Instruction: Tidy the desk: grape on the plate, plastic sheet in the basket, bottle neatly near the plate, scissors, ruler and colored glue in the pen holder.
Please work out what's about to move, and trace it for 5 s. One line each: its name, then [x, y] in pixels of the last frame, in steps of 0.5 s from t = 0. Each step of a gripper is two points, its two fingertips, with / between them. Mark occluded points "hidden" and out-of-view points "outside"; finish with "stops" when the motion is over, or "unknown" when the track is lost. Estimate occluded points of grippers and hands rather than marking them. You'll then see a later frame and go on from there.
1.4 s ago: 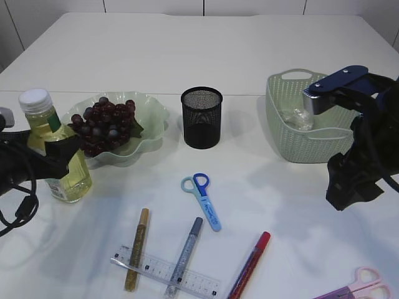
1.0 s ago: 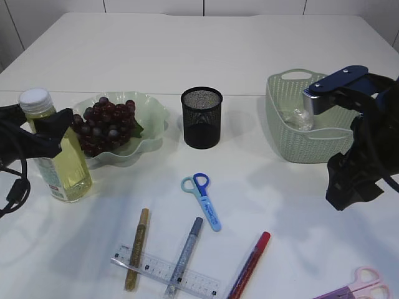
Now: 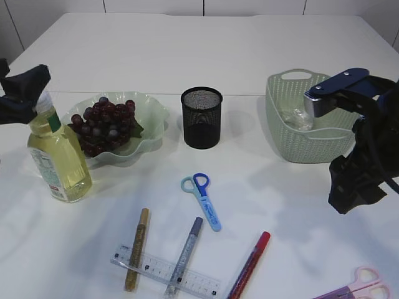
robot's left gripper: [14, 67]/[48, 74] outside/[20, 68] outside outside outside outside outside outside outside outside outside
robot's right gripper: [339, 207]/[366, 182] [339, 210]/[367, 186] [338, 230]/[369, 209] [304, 233]/[342, 225] [286, 211]/[324, 206] [247, 184]/[284, 181] [225, 175]/[260, 172] [201, 183]/[235, 178] [190, 192]/[224, 186] [191, 200]/[223, 192] [191, 201]/[222, 193]

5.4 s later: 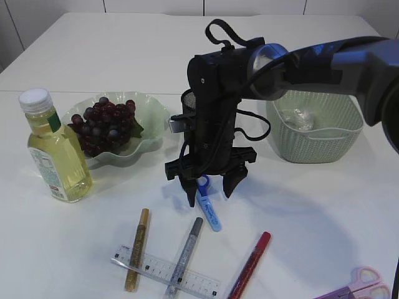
robot's right gripper: [191, 202]/[223, 194] [191, 202]/[223, 194] [190, 201]/[222, 192] [186, 197]/[217, 189] [189, 197]/[219, 188] [189, 198]/[219, 189] [189, 199]/[219, 189] [191, 203]/[221, 193] [191, 203]/[221, 194] [197, 201]/[216, 195] [202, 200]/[212, 196]

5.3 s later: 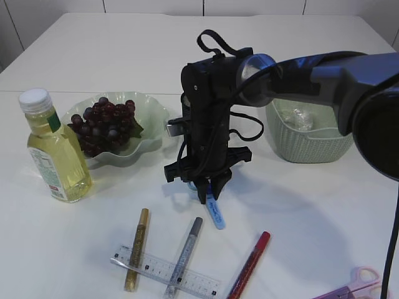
blue scissors: [209, 199] [209, 197] [211, 194] [212, 184] [209, 166] [205, 147] [197, 93] [192, 63] [190, 57] [195, 60] [195, 60]
robot's right gripper: [202, 200]/[211, 197] [202, 200]/[211, 197] [202, 194]/[211, 191] [200, 188]/[209, 184] [198, 173]/[207, 168] [199, 150]/[208, 145] [185, 100]/[194, 94] [197, 54]/[206, 50] [186, 62]/[195, 58] [189, 63]/[197, 59] [190, 64]/[198, 60]

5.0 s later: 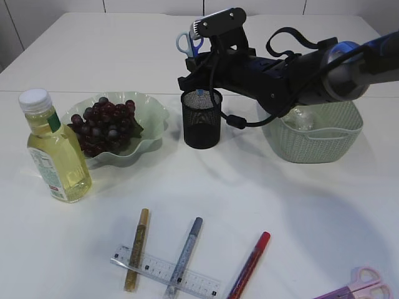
blue scissors: [195, 60] [197, 63] [199, 73] [208, 116] stops
robot's right gripper: [190, 64]/[198, 60] [191, 67]/[200, 63] [192, 70]/[202, 66] [191, 74]/[204, 68] [197, 51]/[211, 45] [219, 50]/[235, 50] [236, 96]/[254, 97] [232, 92]/[251, 95] [283, 110]/[305, 112] [342, 267]/[366, 267] [357, 272]/[382, 274]

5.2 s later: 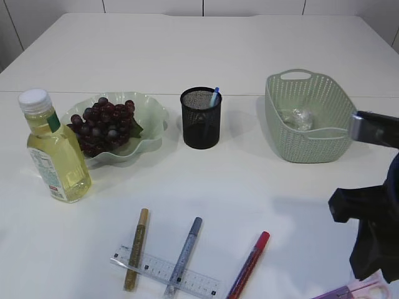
robot's right gripper: [358, 272]/[384, 274] [353, 276]/[380, 283] [338, 241]/[374, 264] [344, 261]/[376, 287] [327, 277]/outside [330, 271]/[359, 295] [328, 271]/[354, 298] [334, 268]/[357, 296] [343, 278]/outside [337, 277]/outside [335, 282]/outside

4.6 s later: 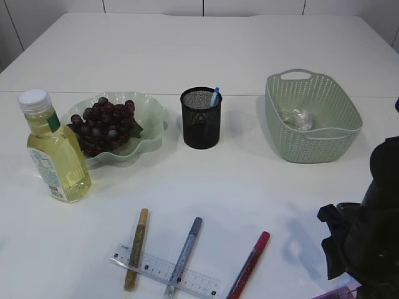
robot's right gripper: [336, 280]/outside [335, 283]/outside [334, 287]/outside [333, 289]/outside [333, 289]/outside [334, 291]/outside [339, 290]/outside [340, 290]/outside [342, 288]/outside [333, 286]/outside [330, 284]/outside

